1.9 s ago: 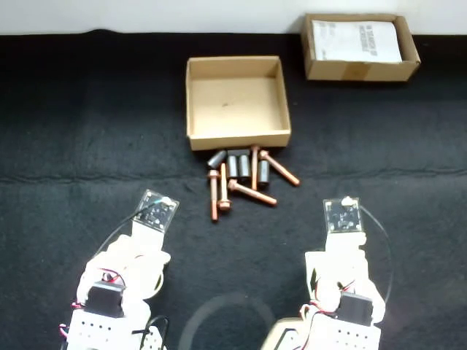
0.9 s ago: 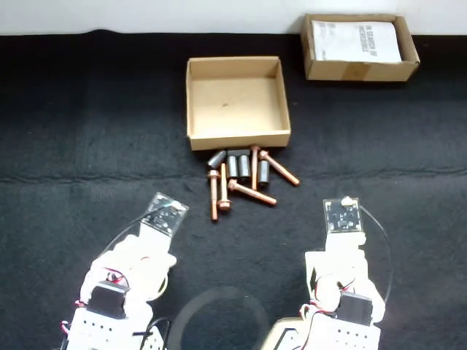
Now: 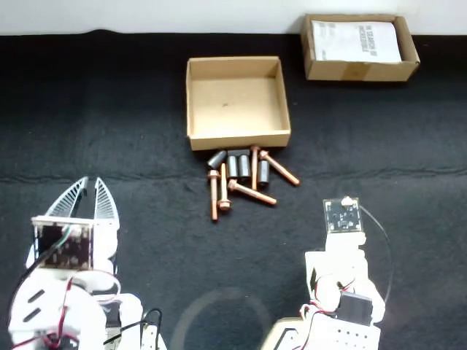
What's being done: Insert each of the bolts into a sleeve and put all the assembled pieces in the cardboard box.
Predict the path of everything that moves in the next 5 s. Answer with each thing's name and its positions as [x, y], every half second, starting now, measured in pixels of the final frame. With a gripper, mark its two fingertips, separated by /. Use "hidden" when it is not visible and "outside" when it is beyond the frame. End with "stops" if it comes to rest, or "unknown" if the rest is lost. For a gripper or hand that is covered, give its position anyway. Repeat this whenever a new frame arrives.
left gripper: [87, 177]/[98, 177] [91, 198]/[101, 198] [96, 219]/[104, 219] [98, 220]/[105, 220] [98, 207]/[106, 207] [98, 194]/[107, 194] [104, 191]/[115, 192] [121, 192]/[131, 194] stops
right gripper: [328, 255]/[335, 255] [322, 240]/[330, 239] [317, 224]/[325, 224] [306, 202]/[315, 202] [293, 176]/[303, 176] [279, 149]/[290, 149] [259, 152]/[277, 151] [257, 160]/[276, 159] [257, 164]/[275, 163] [258, 168]/[275, 167] [260, 169]/[275, 169]

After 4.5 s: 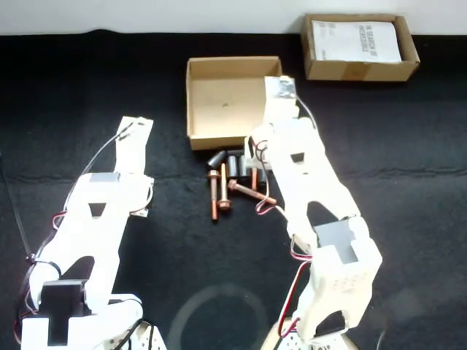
copper bolt: [252, 192] [252, 192] [252, 192] [252, 192] [252, 192] [252, 192] [252, 192] [252, 192] [247, 196] [244, 198] [241, 200]
copper bolt: [214, 195] [214, 195] [214, 195] [214, 195] [214, 195] [214, 195] [214, 195] hidden [211, 194] [206, 195] [200, 196]
black sleeve: [263, 173] hidden hidden [304, 136] hidden [322, 237] [329, 219] [336, 210] [335, 210] [335, 208] [336, 206]
left gripper: [123, 195]/[133, 196] [123, 195]/[133, 196] [123, 195]/[133, 196] [123, 195]/[133, 196] [131, 201]/[141, 203] [152, 202]/[162, 204] [201, 191]/[216, 189] [223, 194]/[239, 185] [224, 192]/[240, 180] [223, 192]/[239, 180] [223, 191]/[237, 182]
right gripper: [258, 168]/[275, 167] [260, 169]/[275, 169] [265, 170]/[278, 170] [287, 149]/[301, 149] [306, 161]/[322, 163] [311, 218]/[331, 219] [319, 213]/[339, 214] [326, 201]/[345, 204] [325, 201]/[344, 204] [325, 199]/[345, 202] [326, 197]/[346, 200]

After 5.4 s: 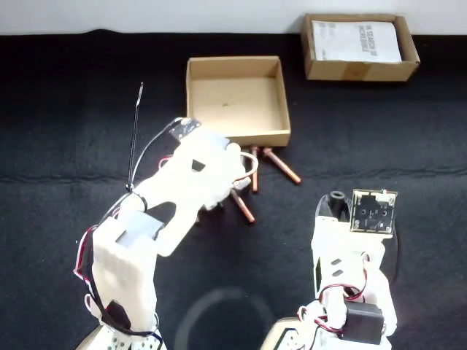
copper bolt: [239, 201] [226, 210] [211, 234] [225, 202] [227, 166] [184, 182] [186, 183] [192, 180] [214, 167] [260, 142] [276, 134]
black sleeve: [336, 204] [336, 204] [331, 213] [330, 187] [296, 178] [273, 191] [272, 189] [273, 184] [274, 168] [274, 171] [276, 173]
left gripper: [222, 191]/[235, 183] [216, 196]/[229, 192] [207, 217]/[220, 219] [223, 183]/[236, 186] [219, 141]/[236, 144] [168, 156]/[195, 160] [169, 163]/[192, 165] [173, 166]/[194, 166] [193, 155]/[217, 158] [248, 119]/[269, 128] [271, 108]/[290, 118]
right gripper: [327, 195]/[347, 198] [327, 195]/[347, 198] [321, 204]/[340, 207] [320, 176]/[339, 180] [286, 171]/[305, 171] [263, 185]/[282, 185] [262, 183]/[281, 183] [262, 177]/[281, 176] [263, 163]/[281, 159] [264, 166]/[281, 162] [265, 168]/[282, 165]

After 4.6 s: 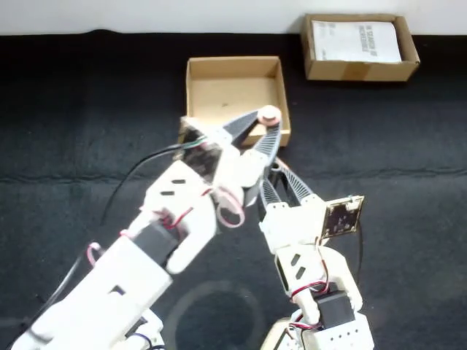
copper bolt: [270, 136] [278, 133] [278, 148] [277, 153] [279, 155] [275, 164] [271, 172] [281, 172] [296, 173] [298, 143] [297, 113]
black sleeve: [274, 172] [276, 174] hidden hidden [279, 159] [274, 166] [270, 173] [280, 172] [295, 173] [297, 141] [297, 111]
left gripper: [260, 111]/[280, 120] [274, 108]/[293, 117] [274, 126]/[293, 136] [272, 133]/[290, 143] [273, 135]/[291, 144] [258, 152]/[284, 166] [236, 171]/[271, 192] [192, 177]/[200, 179] [110, 172]/[116, 171] [112, 193]/[119, 192] [113, 209]/[120, 209]
right gripper: [264, 167]/[281, 163] [266, 168]/[282, 166] [266, 169]/[284, 167] [266, 169]/[284, 167] [270, 162]/[288, 160] [265, 163]/[284, 160] [260, 165]/[279, 161] [269, 163]/[290, 159] [284, 163]/[304, 162] [286, 132]/[307, 131] [286, 103]/[307, 103]

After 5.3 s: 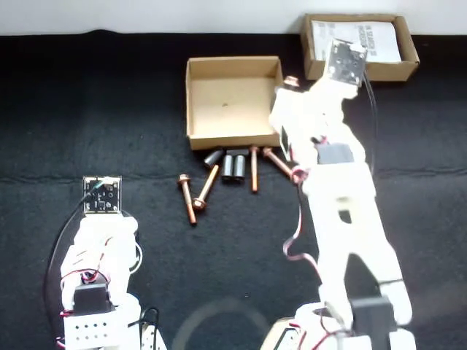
copper bolt: [287, 99] [277, 92] [270, 90] hidden hidden hidden hidden [260, 101] [260, 100] stops
black sleeve: [289, 96] hidden hidden hidden hidden hidden hidden [260, 103] [260, 101] stops
right gripper: [279, 87]/[298, 92] [269, 86]/[285, 91] [261, 86]/[279, 91] [251, 95]/[268, 98] [240, 105]/[258, 106] [234, 125]/[251, 125] [233, 156]/[251, 154] [233, 167]/[250, 165] [233, 165]/[250, 162] [230, 159]/[248, 155] [227, 157]/[245, 151]

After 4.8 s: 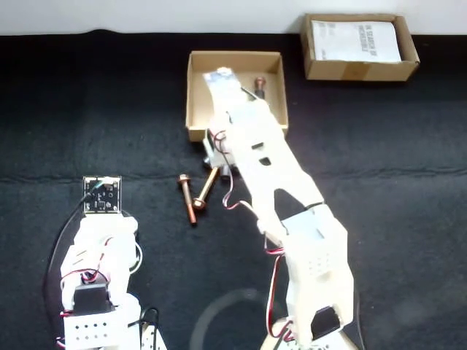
black sleeve: hidden [239, 166] [239, 164] hidden hidden hidden hidden [341, 143] [338, 179] [336, 214] [334, 236]
left gripper: [113, 209]/[120, 209] [113, 209]/[120, 209] [113, 209]/[120, 209] [113, 209]/[120, 209] [113, 209]/[120, 209] [113, 209]/[120, 209] [114, 217]/[121, 217] [115, 230]/[122, 230] [117, 220]/[124, 221] [118, 210]/[126, 211] [120, 204]/[128, 205]
right gripper: [226, 157]/[244, 151] [229, 157]/[246, 152] [230, 156]/[247, 152] [233, 160]/[247, 156] [236, 160]/[248, 158] [242, 126]/[256, 124] [275, 124]/[295, 123] [325, 148]/[355, 149] [324, 180]/[351, 183] [322, 213]/[347, 216] [322, 232]/[345, 236]

